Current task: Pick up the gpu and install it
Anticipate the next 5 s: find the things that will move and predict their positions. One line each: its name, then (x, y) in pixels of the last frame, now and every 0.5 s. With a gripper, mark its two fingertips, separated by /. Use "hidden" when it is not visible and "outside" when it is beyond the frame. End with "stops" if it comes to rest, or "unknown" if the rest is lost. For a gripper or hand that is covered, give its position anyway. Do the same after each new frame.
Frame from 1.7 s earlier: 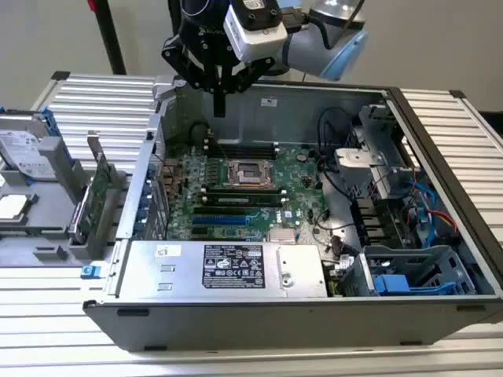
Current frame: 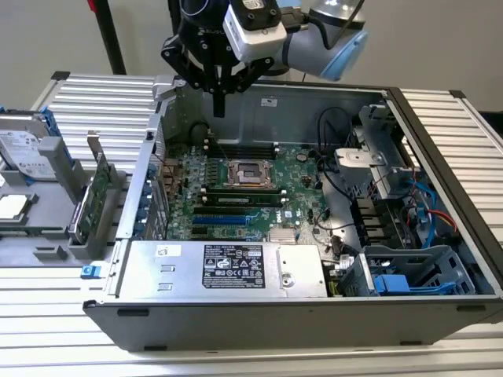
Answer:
black robot gripper: (218, 115)/(222, 115) (214, 115)/(218, 115) (211, 115)/(215, 115) (208, 115)/(212, 115) (205, 115)/(209, 115) (202, 115)/(206, 115) (199, 115)/(203, 115) (196, 115)/(200, 115) (194, 115)/(198, 115) (191, 115)/(195, 115) (189, 115)/(193, 115)

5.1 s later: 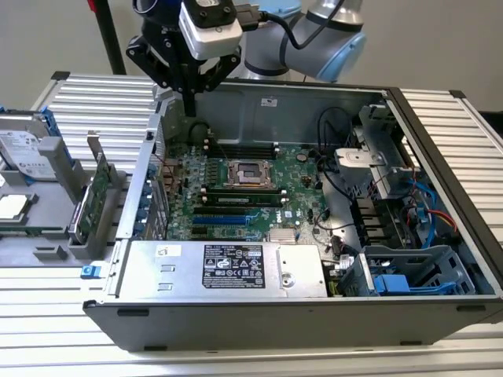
black robot gripper: (188, 115)/(192, 115) (185, 115)/(188, 115) (182, 115)/(185, 115) (179, 115)/(182, 115) (175, 115)/(179, 115) (171, 115)/(175, 115) (168, 115)/(172, 115) (165, 114)/(169, 114) (162, 114)/(166, 114) (159, 114)/(163, 114) (155, 114)/(159, 114)

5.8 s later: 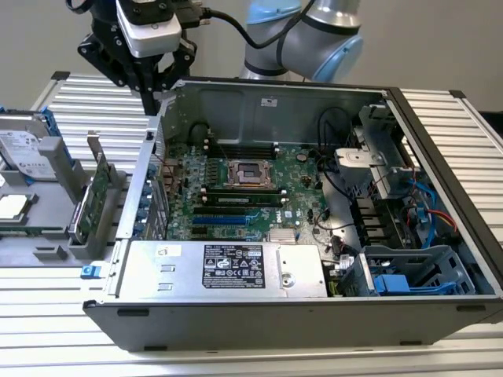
black robot gripper: (149, 114)/(153, 114) (146, 114)/(150, 114) (142, 114)/(146, 114) (138, 114)/(142, 114) (134, 113)/(138, 113) (129, 113)/(133, 113) (125, 113)/(129, 113) (121, 113)/(124, 113) (116, 113)/(119, 113) (112, 113)/(116, 113) (107, 113)/(111, 113)

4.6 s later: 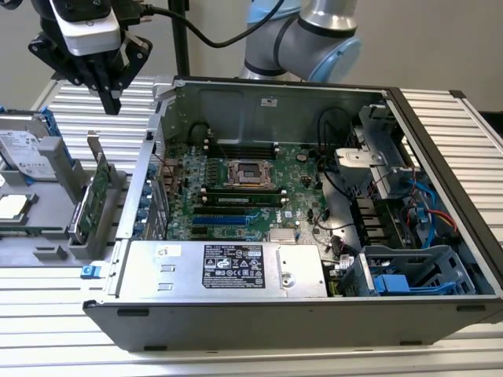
black robot gripper: (111, 113)/(115, 113) (106, 113)/(110, 113) (101, 113)/(105, 113) (96, 113)/(100, 113) (92, 112)/(96, 112) (88, 112)/(92, 112) (84, 112)/(88, 112) (79, 112)/(83, 112) (75, 112)/(79, 112) (70, 112)/(73, 112) (64, 112)/(68, 112)

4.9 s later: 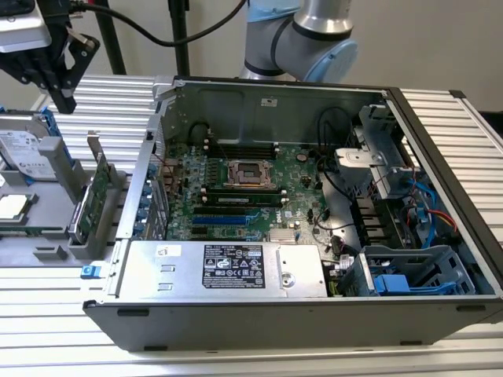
black robot gripper: (65, 112)/(69, 112) (60, 112)/(64, 112) (56, 112)/(60, 112) (54, 112)/(58, 112) (53, 112)/(57, 112) (53, 112)/(57, 112) (53, 113)/(57, 113) (52, 114)/(56, 114) (51, 116)/(55, 116) stops

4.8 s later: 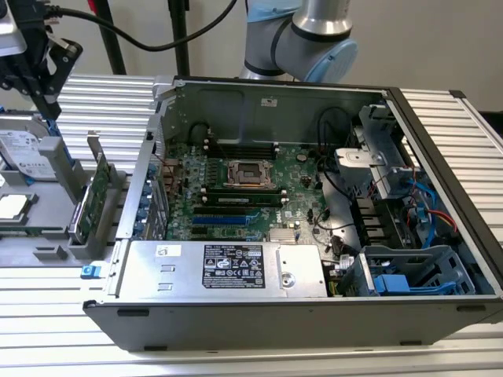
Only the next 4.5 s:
black robot gripper: (49, 118)/(53, 118) (49, 118)/(53, 118) (48, 119)/(52, 119) (48, 120)/(52, 120) (46, 121)/(50, 121) (44, 122)/(48, 122) (42, 123)/(46, 123) (40, 124)/(44, 124) (37, 124)/(41, 124) (35, 125)/(39, 125)

